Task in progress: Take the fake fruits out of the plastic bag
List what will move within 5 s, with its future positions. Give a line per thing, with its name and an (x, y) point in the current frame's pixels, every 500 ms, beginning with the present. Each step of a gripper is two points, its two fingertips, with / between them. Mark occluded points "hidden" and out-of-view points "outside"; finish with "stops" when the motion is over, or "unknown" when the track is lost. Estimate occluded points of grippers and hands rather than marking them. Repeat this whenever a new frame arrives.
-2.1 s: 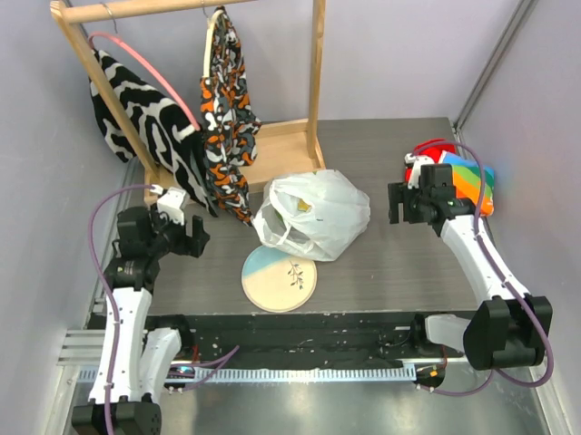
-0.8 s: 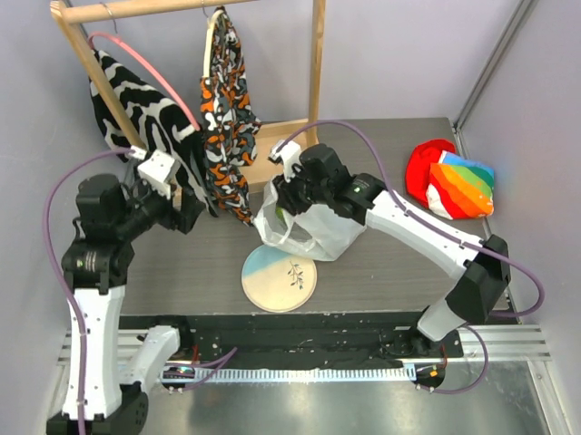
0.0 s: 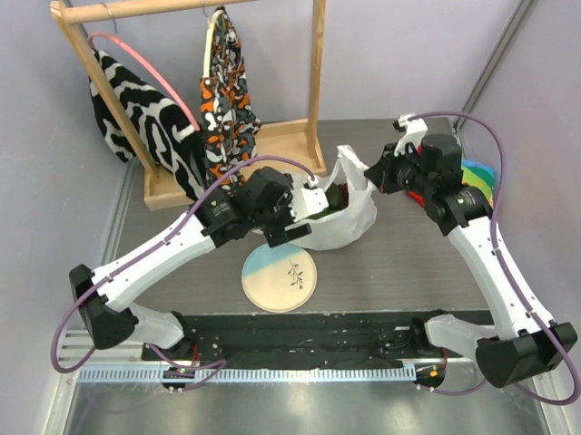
white plastic bag: (325, 207) (327, 207) (334, 197) (358, 164) (373, 156) (357, 177) (356, 177) (356, 177) (356, 177) (355, 184) (353, 199)
round green fake lime: (320, 210) (317, 210) (319, 205) hidden hidden hidden hidden hidden hidden hidden (336, 206)
dark red fake grapes: (343, 196) (344, 201) (345, 197) hidden hidden hidden hidden hidden hidden hidden (366, 195)
robot's left gripper: (278, 200)/(289, 231) (258, 203)/(268, 229) (270, 214)/(270, 214) (337, 125)/(337, 125) (342, 90)/(342, 90) (271, 185)/(292, 207) (243, 234)/(256, 252) (289, 137)/(310, 160) (354, 135)/(376, 151) (351, 151)/(351, 151) (291, 227)/(291, 227)
robot's right gripper: (368, 172)/(368, 172) (374, 180)/(374, 180) (392, 175)/(392, 175) (453, 101)/(453, 101) (462, 113)/(462, 113) (422, 208)/(447, 209) (410, 195)/(419, 190) (399, 204)/(419, 195) (401, 216)/(422, 203) (421, 185)/(421, 185) (429, 181)/(444, 183)

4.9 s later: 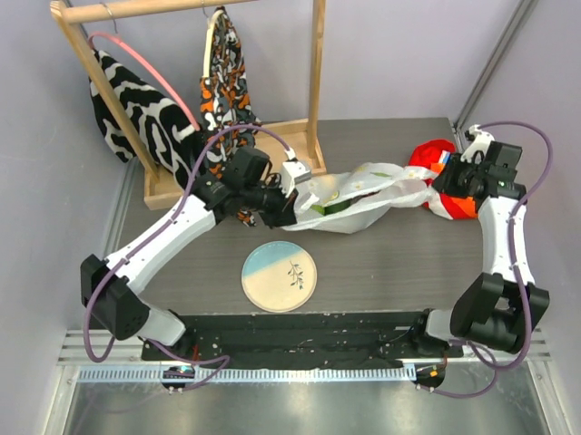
white plastic bag: (354, 198) (346, 200) (341, 200) (340, 203) (340, 202) (336, 202) (336, 202) (336, 204) (341, 210) (346, 218) (346, 218)
round green fake lime: (336, 208) (336, 201) (334, 196) (336, 204) (337, 201) hidden hidden hidden (340, 209) stops
dark red fake grapes: (365, 197) (369, 185) hidden hidden hidden hidden hidden hidden (367, 208) (369, 212) (374, 216)
robot's left gripper: (295, 222)/(296, 222) (291, 225)/(291, 225) (295, 217)/(295, 217) (290, 221)/(290, 221) (283, 224)/(283, 224) (286, 219)/(286, 219) (286, 220)/(286, 220) (286, 219)/(286, 219) (287, 221)/(287, 221) (287, 225)/(287, 225) (287, 226)/(287, 226)
robot's right gripper: (434, 184)/(442, 185) (374, 186)/(384, 175) (356, 193)/(360, 190) (360, 227)/(363, 224) (365, 229)/(369, 224) (348, 199)/(352, 195) (341, 197)/(350, 183) (348, 207)/(357, 193) (371, 253)/(371, 253) (375, 249)/(374, 231) (343, 230)/(348, 219)

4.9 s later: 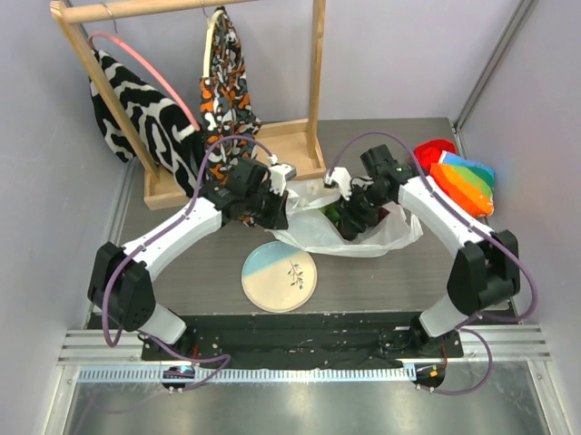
white plastic bag: (347, 218) (340, 213) (339, 212) (339, 211) (340, 211) (342, 208) (339, 204) (336, 208) (332, 207) (331, 202) (335, 201)
round green fake lime: (340, 213) (342, 211) (343, 211) (342, 210) (328, 203) (294, 244) (285, 259) stops
dark red fake grapes: (375, 216) (367, 214) (366, 215) (367, 215) (367, 216) (366, 197) (367, 192) (368, 206) (369, 207) hidden (370, 199)
dark purple round fake fruit: (349, 230) (348, 227) (348, 227) (349, 227) (350, 228) hidden hidden (350, 227) hidden hidden (350, 217)
robot's left gripper: (287, 226)/(287, 226) (282, 223)/(291, 228) (283, 223)/(291, 228) (283, 223)/(291, 228) (285, 217)/(294, 222) (276, 198)/(288, 201) (270, 198)/(282, 198) (272, 199)/(280, 199) (275, 207)/(275, 207) (275, 207)/(275, 207) (278, 201)/(278, 201)
robot's right gripper: (345, 232)/(349, 221) (331, 206)/(349, 195) (332, 213)/(352, 200) (340, 220)/(353, 211) (338, 205)/(352, 191) (299, 264)/(302, 246) (290, 268)/(297, 252) (322, 226)/(334, 204) (349, 213)/(365, 201) (346, 201)/(365, 186) (352, 190)/(365, 178)

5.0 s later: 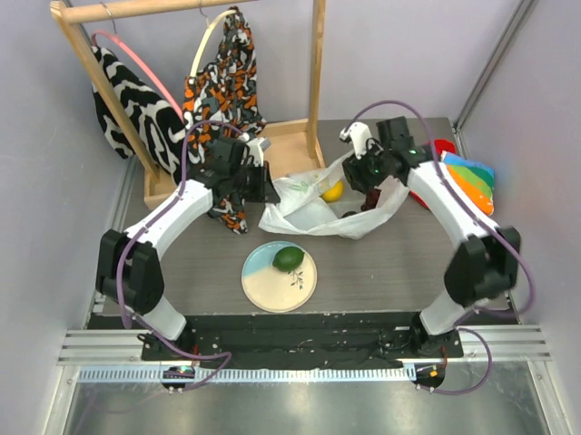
white plastic bag: (335, 201) (340, 189) (343, 188) (343, 188) (332, 200) (332, 203) (330, 201) (328, 201) (328, 201) (332, 201) (346, 198)
dark green fake avocado: (357, 180) (315, 242) (303, 278) stops
round yellow fake fruit: (331, 189) (332, 190) (331, 189) (331, 189) (330, 191) (330, 191) (331, 191) (331, 190) (331, 189) (336, 190) (351, 196)
robot's left gripper: (279, 199)/(279, 199) (279, 191)/(279, 191) (276, 189)/(276, 189) (275, 188)/(275, 188) (272, 200)/(272, 200) (272, 201)/(272, 201) (273, 202)/(273, 202) (272, 203)/(273, 203) (273, 204)/(273, 204) (275, 198)/(275, 198) (280, 169)/(280, 169)
robot's right gripper: (353, 187)/(366, 174) (326, 255)/(325, 235) (318, 284)/(310, 267) (322, 280)/(310, 250) (333, 203)/(339, 185) (351, 232)/(359, 218) (338, 189)/(356, 178) (326, 190)/(346, 183) (323, 193)/(343, 187) (331, 192)/(344, 186) (356, 215)/(368, 204)

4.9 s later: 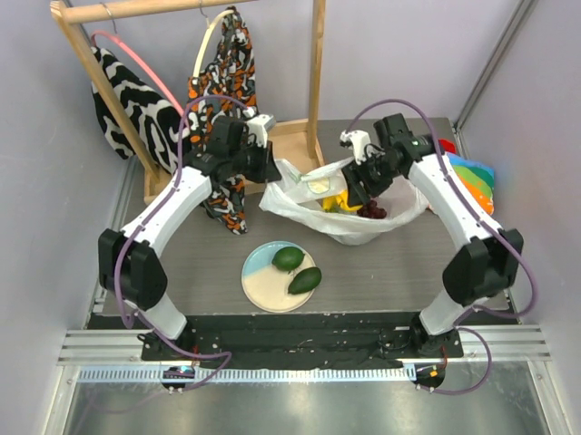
white plastic bag: (345, 199) (350, 192) (347, 173) (342, 170) (341, 169) (340, 169) (340, 170) (340, 172) (339, 175) (338, 184) (338, 192)
round yellow fake fruit: (349, 199) (360, 185) (345, 178) (291, 236) (260, 257) (258, 257) stops
yellow fake pear: (330, 203) (338, 198) (334, 184) hidden (334, 179) (334, 179) (335, 180) (338, 182) (337, 179) (333, 179) (330, 182)
dark red fake grapes: (371, 211) (372, 205) hidden hidden (362, 184) (362, 184) (362, 184) (362, 184) hidden hidden (362, 193)
light green fake fruit: (333, 211) (334, 208) hidden hidden (334, 189) (334, 189) hidden hidden (336, 191) (334, 194) (332, 197)
robot's left gripper: (280, 176)/(280, 176) (287, 150)/(287, 150) (284, 129)/(292, 132) (257, 134)/(282, 144) (198, 131)/(228, 136) (203, 140)/(231, 144) (211, 142)/(236, 145) (249, 147)/(272, 153) (277, 156)/(277, 156) (271, 204)/(271, 204) (272, 200)/(272, 201)
robot's right gripper: (350, 204)/(363, 194) (361, 193)/(373, 184) (348, 177)/(355, 170) (298, 248)/(298, 230) (267, 266)/(265, 249) (269, 262)/(267, 245) (273, 260)/(270, 231) (325, 190)/(338, 162) (336, 202)/(353, 187) (344, 224)/(359, 209) (333, 178)/(341, 168)

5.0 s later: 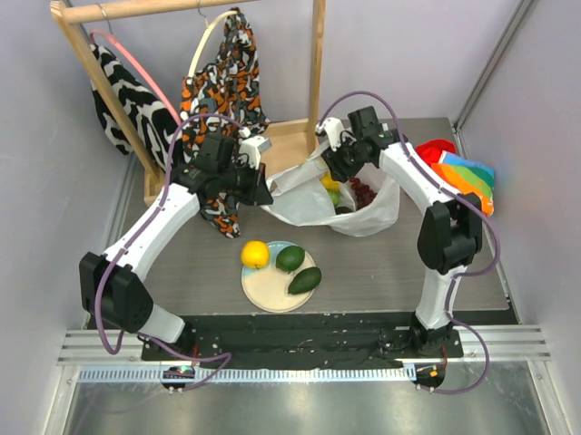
white plastic bag: (338, 192) (337, 191) (336, 189) (338, 189) (341, 187) (340, 187) (337, 187) (335, 186) (336, 184) (336, 182) (340, 177)
yellow fake pear: (330, 182) (329, 183) (328, 183) (334, 182) (344, 181) (334, 184) (328, 186) (327, 181) (329, 176) (318, 222) (283, 272)
dark red fake grapes: (362, 193) (360, 192) (357, 190) (354, 196) (353, 206) (352, 208) (351, 208) (354, 204) (356, 202) hidden hidden
dark purple round fake fruit: (343, 212) (342, 212) (341, 211) (337, 211) (330, 213) (327, 213) (326, 214) (329, 214) (333, 214) hidden hidden
light green fake fruit: (332, 197) (331, 197) (330, 197) (329, 195) (327, 191) (322, 193) (320, 194) (322, 193) (323, 196) hidden hidden
robot's left gripper: (272, 200)/(272, 200) (272, 200)/(272, 200) (273, 197)/(273, 197) (274, 194)/(274, 194) (281, 173)/(282, 173) (287, 175)/(287, 175) (291, 185)/(291, 185) (292, 183)/(292, 183) (292, 184)/(292, 184) (293, 178)/(293, 178) (285, 175)/(285, 175)
robot's right gripper: (333, 179)/(342, 169) (332, 184)/(334, 171) (328, 191)/(328, 175) (332, 181)/(334, 172) (346, 173)/(351, 168) (344, 195)/(354, 186) (322, 194)/(333, 177) (321, 178)/(341, 173) (327, 171)/(328, 171) (320, 203)/(321, 201) (276, 266)/(276, 264)

